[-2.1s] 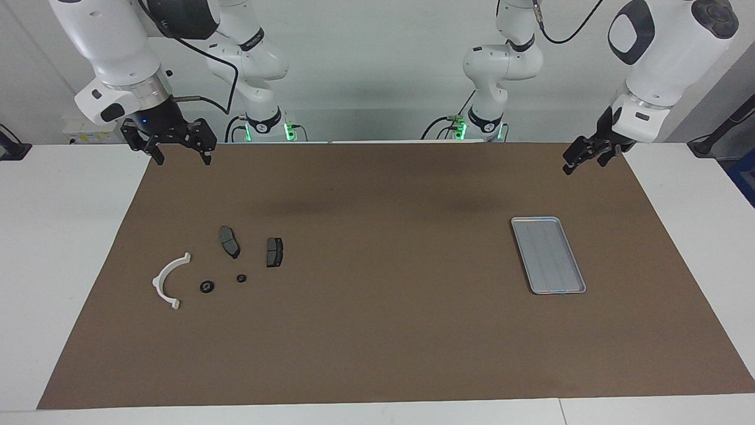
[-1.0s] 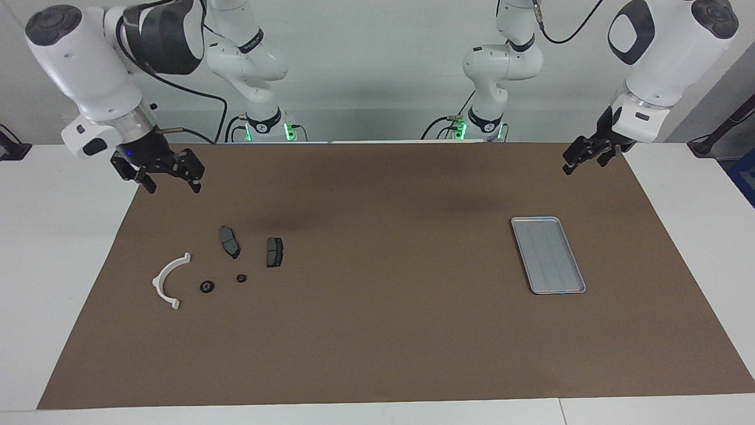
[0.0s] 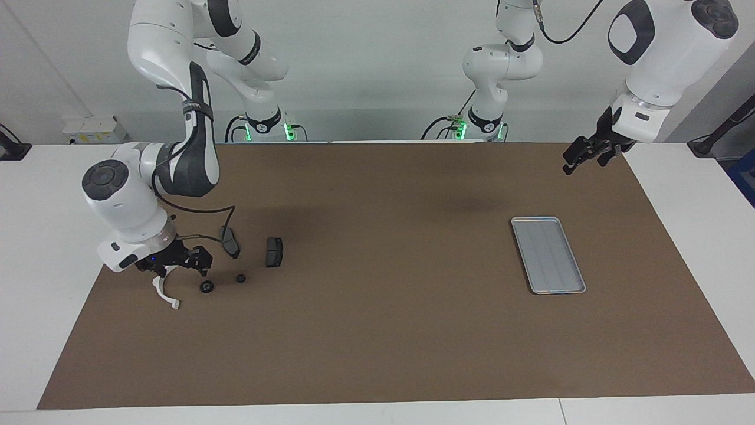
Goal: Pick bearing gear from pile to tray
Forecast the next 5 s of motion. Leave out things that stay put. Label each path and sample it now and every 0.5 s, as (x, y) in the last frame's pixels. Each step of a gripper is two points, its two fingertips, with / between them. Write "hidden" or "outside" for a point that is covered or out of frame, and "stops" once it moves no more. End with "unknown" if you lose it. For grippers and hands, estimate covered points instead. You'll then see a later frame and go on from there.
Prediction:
larger black bearing gear: (206, 286) (206, 286) (206, 286) (206, 286) (225, 278) (263, 263) (339, 239) (388, 233) (388, 244) (385, 250) (385, 250)
robot's left gripper: (569, 171)/(601, 163) (569, 171)/(601, 163) (569, 171)/(601, 163) (569, 171)/(601, 163) (569, 171)/(601, 163) (569, 171)/(601, 163) (565, 172)/(598, 165) (545, 175)/(578, 168) (510, 188)/(538, 176) (506, 196)/(525, 180) (486, 206)/(507, 191)
robot's right gripper: (167, 278)/(204, 277) (183, 292)/(219, 290) (190, 292)/(224, 289) (199, 291)/(221, 289) (203, 292)/(217, 291) (258, 265)/(272, 265) (351, 232)/(365, 232) (381, 235)/(394, 235) (383, 249)/(394, 249) (380, 254)/(391, 254) (376, 255)/(392, 254)

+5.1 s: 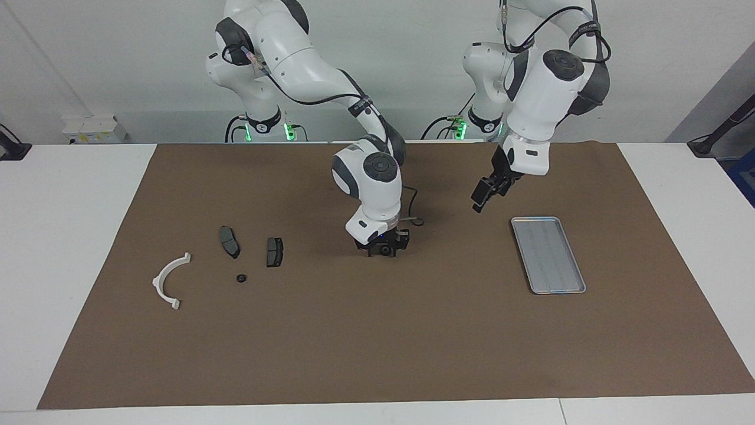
larger black bearing gear: (385, 250) (385, 250) hidden hidden hidden hidden hidden hidden hidden hidden (472, 222)
smaller black bearing gear: (241, 279) (241, 279) (241, 279) (241, 279) (241, 279) (241, 279) (241, 279) (241, 279) (225, 274) (238, 262) (285, 245)
robot's left gripper: (479, 210)/(501, 195) (461, 235)/(486, 219) (406, 258)/(434, 244) (375, 261)/(404, 248) (374, 261)/(401, 248) (374, 260)/(396, 248) (372, 259)/(393, 247) (373, 258)/(390, 249) (377, 257)/(387, 251) (417, 246)/(427, 241) (480, 223)/(490, 219)
robot's right gripper: (371, 255)/(393, 255) (301, 268)/(338, 267) (211, 287)/(250, 281) (216, 284)/(252, 278) (223, 283)/(258, 277) (224, 282)/(258, 276) (222, 281)/(255, 275) (233, 282)/(248, 279) (224, 278)/(234, 277) (204, 267)/(215, 266) (300, 243)/(310, 243)

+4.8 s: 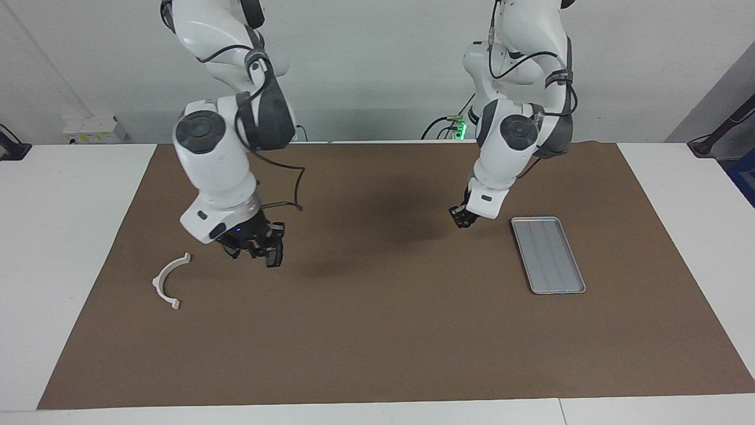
larger black bearing gear: (459, 222) (497, 221) (531, 227) (527, 230) stops
smaller black bearing gear: (257, 253) (336, 232) (392, 237) (394, 248) stops
robot's left gripper: (459, 226)/(470, 222) (512, 226)/(523, 223) (528, 231)/(539, 229) (524, 234)/(534, 232) (522, 234)/(532, 232) (521, 236)/(531, 234) (519, 236)/(537, 232) (526, 237)/(546, 233) (492, 242)/(512, 235) (434, 245)/(454, 236) (390, 256)/(411, 246)
robot's right gripper: (254, 255)/(264, 254) (362, 228)/(371, 228) (389, 240)/(398, 240) (390, 252)/(399, 252) (389, 254)/(397, 255) (378, 253)/(406, 254) (309, 277)/(345, 275) (203, 268)/(245, 261) (165, 210)/(209, 209) (161, 185)/(204, 185) (178, 181)/(222, 179)

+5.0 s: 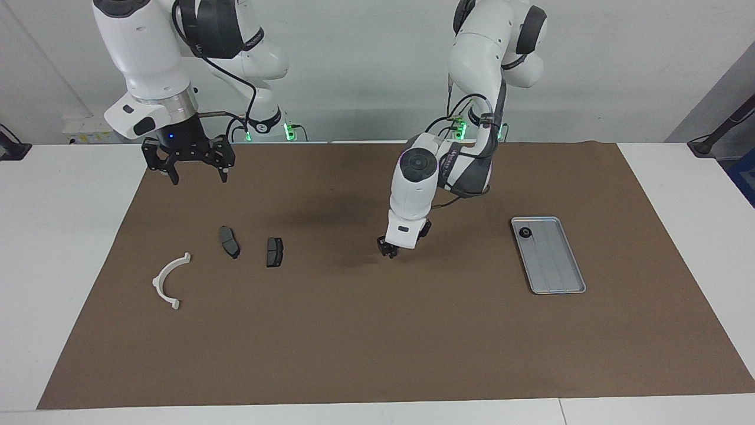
smaller black bearing gear: (393, 253) (393, 253) (393, 253) hidden hidden hidden (518, 230) (538, 234) (550, 236) stops
robot's left gripper: (390, 257)/(411, 247) (389, 261)/(409, 251) (383, 258)/(402, 248) (384, 259)/(401, 250) (388, 258)/(395, 254) (419, 255)/(425, 251) (503, 240)/(510, 237) (540, 237)/(547, 234) (550, 238)/(557, 236) stops
robot's right gripper: (178, 181)/(223, 179) (166, 180)/(211, 180) (152, 178)/(198, 179) (158, 178)/(202, 178) (168, 170)/(211, 169) stops

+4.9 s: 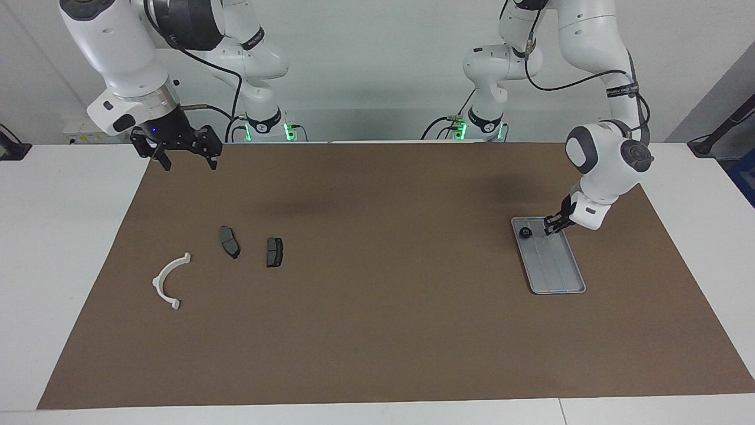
robot's left gripper: (548, 235)/(555, 233) (544, 235)/(554, 232) (548, 237)/(570, 230) (550, 235)/(579, 227) (523, 237)/(550, 227) (520, 236)/(548, 225) (564, 191)/(593, 178) (571, 144)/(601, 133) (574, 164)/(605, 155) (576, 170)/(607, 162) (570, 173)/(602, 165)

